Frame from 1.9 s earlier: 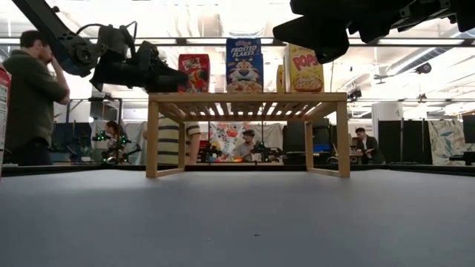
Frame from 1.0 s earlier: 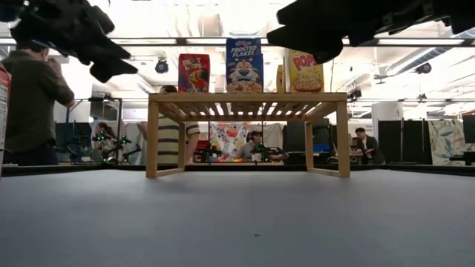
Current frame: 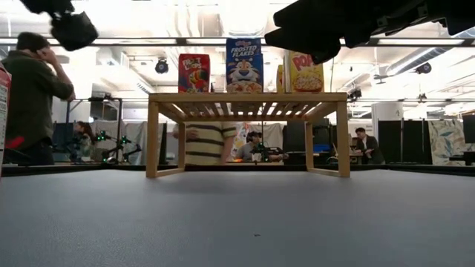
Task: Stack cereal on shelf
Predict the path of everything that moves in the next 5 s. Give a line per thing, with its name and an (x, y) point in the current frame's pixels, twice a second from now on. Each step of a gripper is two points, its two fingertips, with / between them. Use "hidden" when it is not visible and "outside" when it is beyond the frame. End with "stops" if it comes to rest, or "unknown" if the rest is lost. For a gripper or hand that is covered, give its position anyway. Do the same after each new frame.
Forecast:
red Froot Loops cereal box: (3, 125) (3, 125) (3, 125) (3, 125) (3, 125) (12, 110) (116, 54) (167, 39) (179, 50) (182, 58) (183, 62)
robot's left gripper: (102, 33)/(86, 7) (27, 29)/outside (2, 56)/outside outside outside outside (122, 23)/(114, 17) (165, 26)/(162, 23) (173, 33)/(170, 32) (177, 44)/(174, 44) (177, 48)/(173, 46)
robot's right gripper: (275, 24)/(268, 41) (275, 24)/(268, 42) (275, 25)/(269, 44) (277, 30)/(270, 48) (279, 31)/(272, 51) (280, 35)/(273, 54) (280, 36)/(274, 56) (282, 42)/(275, 60) (282, 43)/(275, 61) (281, 49)/(275, 66) (277, 50)/(271, 67)

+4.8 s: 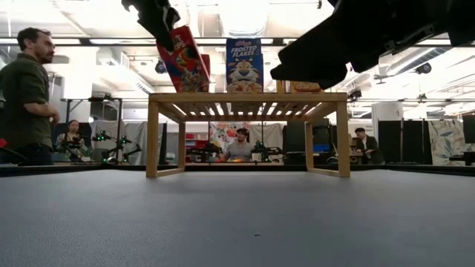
robot's left gripper: (178, 47)/(175, 46) (176, 51)/(172, 50) (181, 48)/(178, 47) (189, 27)/(186, 24) (194, 41)/(192, 38) (192, 44)/(190, 41) (192, 45)/(190, 41) (192, 45)/(190, 41) (192, 45)/(189, 41) (192, 29)/(190, 23) outside
robot's right gripper: (281, 61)/(274, 76) (276, 48)/(270, 66) (276, 48)/(270, 66) (276, 49)/(270, 66) (277, 51)/(271, 67) (277, 52)/(271, 69) stops

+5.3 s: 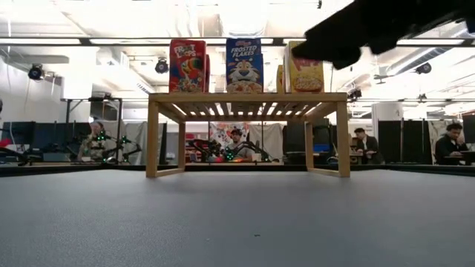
robot's left gripper: outside outside (131, 53)/(119, 34) (132, 60)/(122, 42) stops
robot's right gripper: (299, 42)/(288, 56) (377, 17)/(360, 38) (383, 28)/(366, 46) (379, 46)/(364, 60) (379, 48)/(364, 60) (380, 49)/(364, 60) (380, 49)/(364, 60) (380, 49)/(364, 60) (380, 49)/(364, 60) (380, 49)/(364, 60) (408, 139)/(386, 133)

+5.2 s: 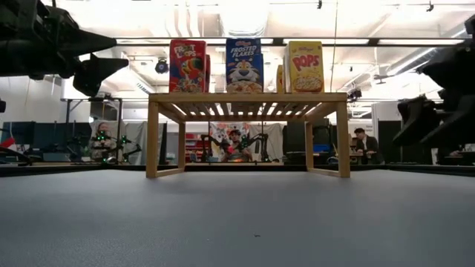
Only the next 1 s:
robot's right gripper: (422, 146)/(399, 144) (412, 66)/(391, 79) (412, 47)/(391, 63)

